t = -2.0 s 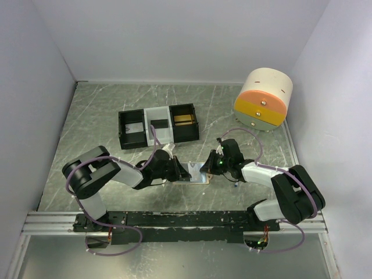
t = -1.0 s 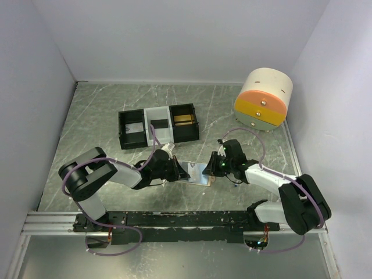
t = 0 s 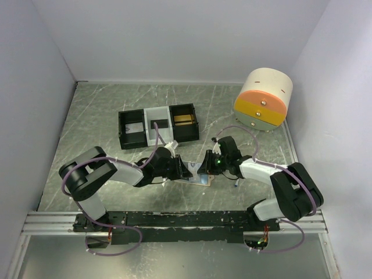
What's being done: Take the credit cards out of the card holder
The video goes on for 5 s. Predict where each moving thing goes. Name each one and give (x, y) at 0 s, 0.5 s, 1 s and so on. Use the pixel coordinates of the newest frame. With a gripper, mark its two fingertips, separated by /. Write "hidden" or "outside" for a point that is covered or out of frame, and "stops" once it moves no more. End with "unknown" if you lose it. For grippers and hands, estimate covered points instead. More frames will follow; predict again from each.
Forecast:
robot's left gripper: (190, 176)/(192, 176) (193, 175)/(194, 175) (193, 175)/(193, 175) (190, 172)/(190, 172) (186, 173)/(186, 173) (184, 172)/(184, 172) (185, 172)/(185, 172) (184, 174)/(184, 174) (186, 173)/(186, 173) (186, 171)/(186, 171) (187, 168)/(187, 168)
robot's right gripper: (198, 172)/(201, 173) (199, 172)/(201, 172) (200, 171)/(202, 172) (197, 169)/(201, 169) (193, 169)/(196, 169) (195, 166)/(198, 167) (188, 166)/(193, 167) (190, 167)/(194, 169) (188, 167)/(190, 168) (189, 167)/(190, 168) (191, 163)/(191, 164)

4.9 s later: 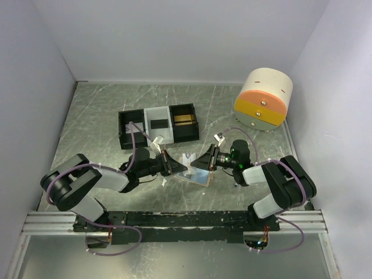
silver-white credit card: (189, 163) (190, 160) (190, 159) (193, 155) (186, 147) hidden hidden hidden hidden hidden hidden
black and white three-compartment tray: (158, 126) (158, 126) (158, 126) (158, 126) (158, 126) (158, 126) (158, 126) (158, 126) (162, 125) (165, 125) (166, 124)
robot's left gripper: (187, 169)/(187, 169) (188, 167)/(188, 167) (181, 166)/(187, 166) (165, 158)/(179, 159) (136, 145)/(155, 144) (99, 135)/(118, 128) (76, 145)/(94, 134) (77, 143)/(95, 132) (80, 142)/(98, 132) stops
robot's right gripper: (191, 164)/(191, 164) (191, 162)/(191, 162) (190, 160)/(191, 160) (193, 155)/(194, 155) (187, 149)/(187, 148) (166, 147)/(166, 146) (143, 134)/(143, 133) (133, 129)/(133, 129) (137, 125)/(137, 125) (142, 131)/(142, 130) (139, 128)/(139, 127)

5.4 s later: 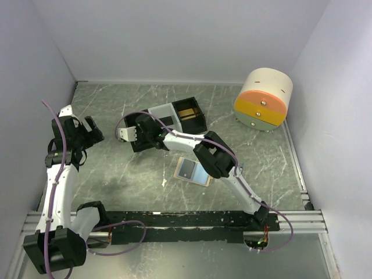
robot's right gripper: (141, 130)/(141, 128) (141, 136)/(141, 127) (142, 135)/(142, 126) (142, 132)/(143, 123) (137, 122)/(142, 112) (155, 111)/(159, 108) (142, 128)/(143, 127) (141, 133)/(142, 132) (140, 132)/(142, 132) (139, 130)/(141, 129) (140, 121)/(148, 118)

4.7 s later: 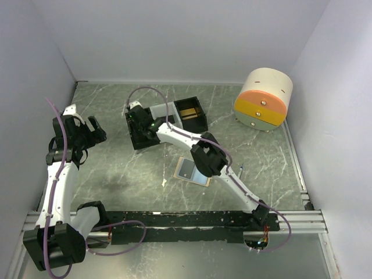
tan card holder with blue sleeves: (194, 172) (194, 172) (194, 172) (194, 172) (193, 172) (192, 171) (191, 170) (186, 172) (182, 173) stops
robot's left gripper: (87, 140)/(105, 133) (93, 138)/(110, 132) (124, 138)/(140, 139) (143, 145)/(159, 147) (139, 148)/(155, 147) (137, 147)/(154, 145) (138, 148)/(154, 146) (142, 151)/(157, 150) (150, 159)/(164, 160) (145, 155)/(159, 155) (139, 154)/(154, 152)
robot's right gripper: (138, 132)/(141, 130) (157, 125)/(167, 122) (187, 159)/(201, 158) (186, 162)/(200, 162) (184, 162)/(198, 162) (183, 163)/(195, 163) (180, 163)/(193, 163) (172, 167)/(184, 165) (169, 167)/(180, 165) stops

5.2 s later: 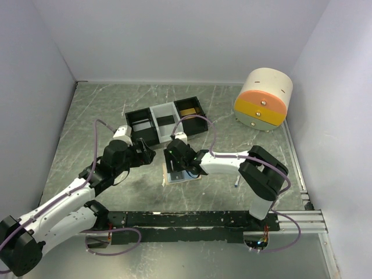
robot's left gripper: (139, 154)/(155, 152) (141, 155)/(156, 153) (146, 158)/(160, 157) (133, 154)/(148, 150) (133, 157)/(149, 153) (141, 158)/(156, 156) (161, 167)/(171, 168) (167, 175)/(176, 175) (173, 172)/(177, 171) (174, 173)/(178, 172) (175, 172)/(182, 171)
robot's right gripper: (168, 167)/(181, 164) (170, 166)/(180, 164) (170, 165)/(181, 164) (169, 166)/(180, 163) (169, 166)/(180, 163) (169, 163)/(179, 163) (169, 163)/(178, 163) (169, 163)/(178, 163) (169, 163)/(178, 163) (168, 163)/(180, 163) (175, 163)/(188, 163)

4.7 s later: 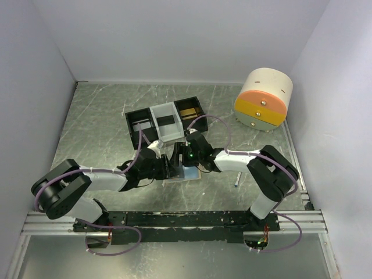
robot's left gripper: (174, 173)/(179, 172) (178, 172)/(185, 171) (187, 171)/(194, 173) (189, 173)/(198, 175) (185, 166)/(195, 169) (168, 167)/(178, 167) (168, 169)/(177, 170) (171, 171)/(179, 172) stops
robot's right gripper: (169, 163)/(182, 163) (178, 163)/(192, 163) (190, 160)/(203, 162) (191, 157)/(205, 160) (188, 160)/(197, 161) (179, 171)/(185, 171) (181, 169)/(186, 170) (183, 169)/(186, 170) stops

